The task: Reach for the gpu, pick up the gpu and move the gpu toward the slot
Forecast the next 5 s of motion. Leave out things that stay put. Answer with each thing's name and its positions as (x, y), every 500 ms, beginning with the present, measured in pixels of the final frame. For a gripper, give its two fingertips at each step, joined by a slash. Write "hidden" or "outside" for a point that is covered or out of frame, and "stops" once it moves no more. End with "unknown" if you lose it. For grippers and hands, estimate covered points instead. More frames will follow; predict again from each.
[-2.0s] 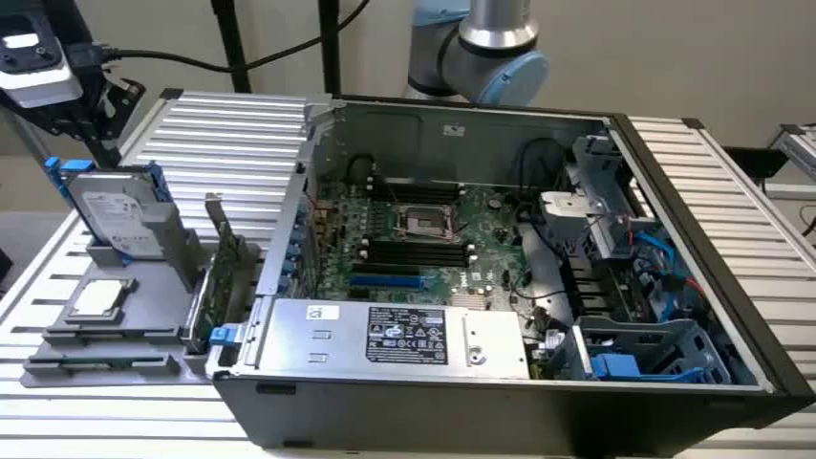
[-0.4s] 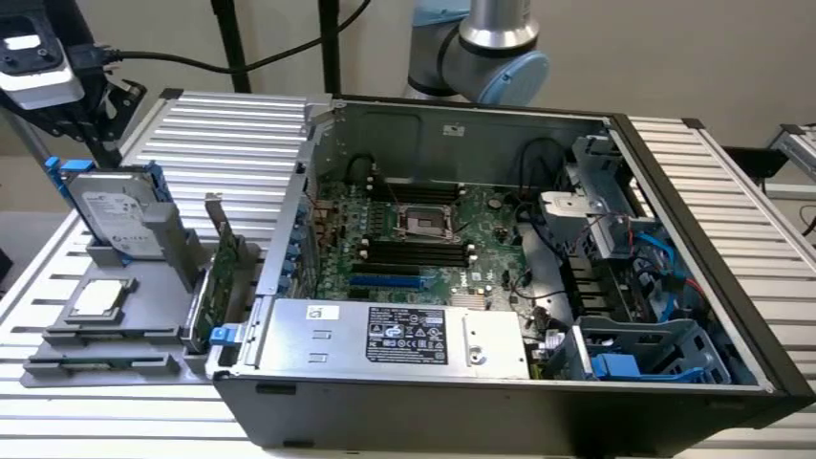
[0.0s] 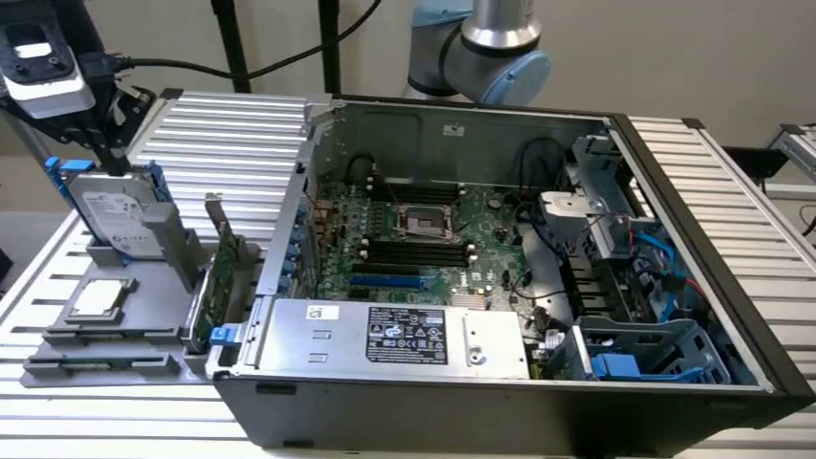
black two-finger gripper: (115, 175)/(124, 173) (125, 184)/(134, 183) (135, 193)/(144, 192) (145, 203)/(154, 201) (154, 214)/(162, 212) (164, 224)/(173, 223) (175, 232)/(184, 231) (178, 234)/(186, 233) (176, 234)/(190, 233) (172, 234)/(194, 233) (167, 233)/(198, 233)

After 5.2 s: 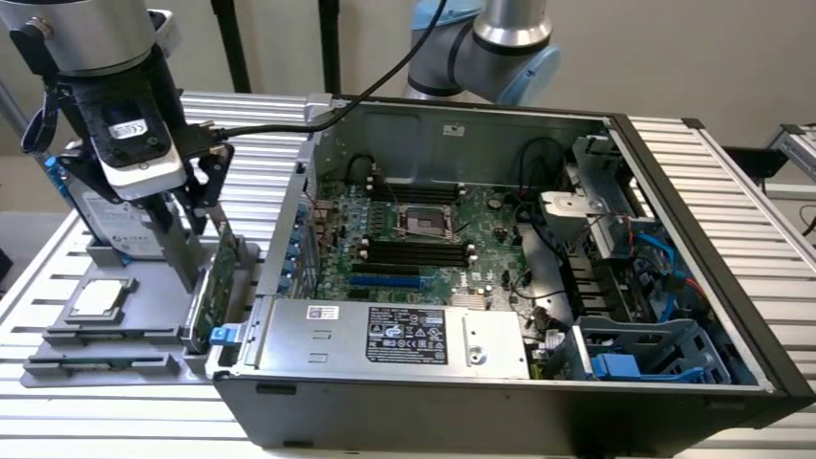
black two-finger gripper: (166, 233)/(200, 233) (158, 235)/(207, 236) (159, 241)/(208, 242) (163, 248)/(210, 249) (165, 255)/(212, 255) (168, 261)/(214, 261) (170, 267)/(216, 267) (173, 273)/(218, 273) (175, 278)/(219, 278) (177, 282)/(221, 282) (180, 287)/(222, 287)

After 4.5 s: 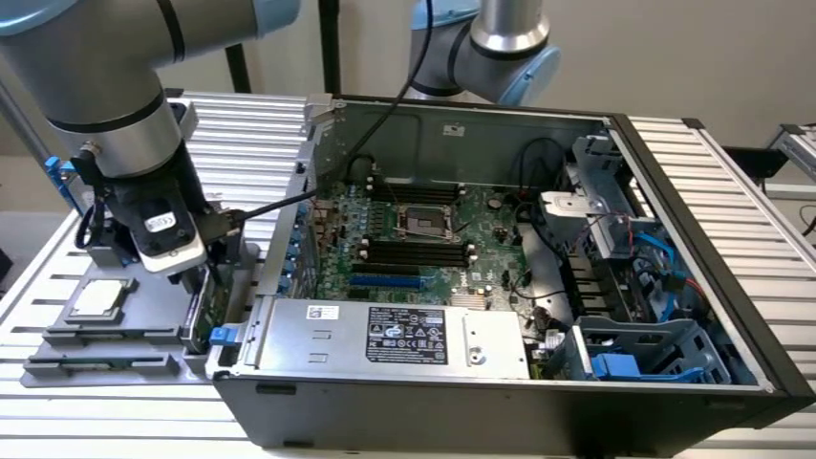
green graphics card: (213, 284) (213, 284) (212, 284) (211, 285) (210, 285) (209, 285) (206, 283) (201, 277) (197, 271) (192, 265) (192, 255)
black two-finger gripper: (177, 282)/(221, 282) (180, 287)/(222, 287) (184, 290)/(222, 290) (189, 290)/(219, 290) (193, 290)/(216, 290) (197, 291)/(213, 291) (198, 287)/(210, 287) (193, 279)/(205, 279) (188, 271)/(200, 271) (183, 263)/(196, 263) (183, 251)/(196, 251)

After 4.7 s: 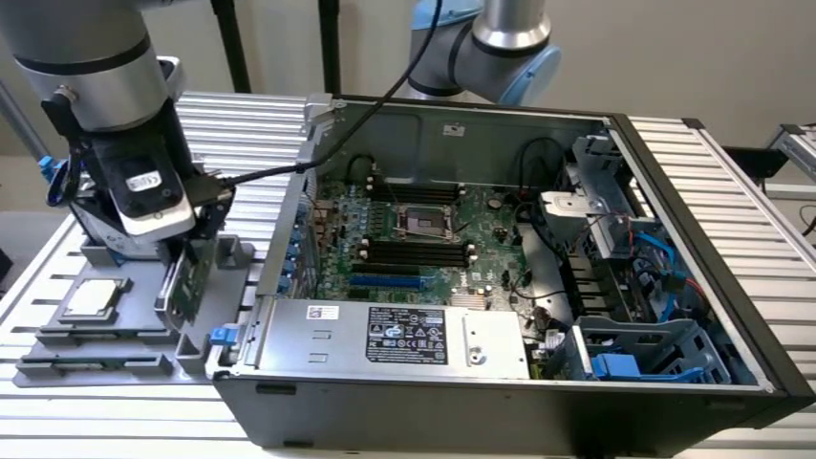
green graphics card: (190, 263) (193, 250) (197, 238) (200, 226) (203, 214) (218, 199) (235, 184) (259, 176) (286, 175) (314, 175) (342, 176)
black two-finger gripper: (181, 260)/(194, 260) (184, 245)/(198, 245) (188, 230)/(202, 230) (191, 215)/(206, 215) (194, 199)/(210, 199) (210, 181)/(226, 181) (227, 163)/(246, 163) (252, 153)/(270, 153) (280, 151)/(298, 152) (308, 151)/(326, 153) (337, 154)/(354, 155)

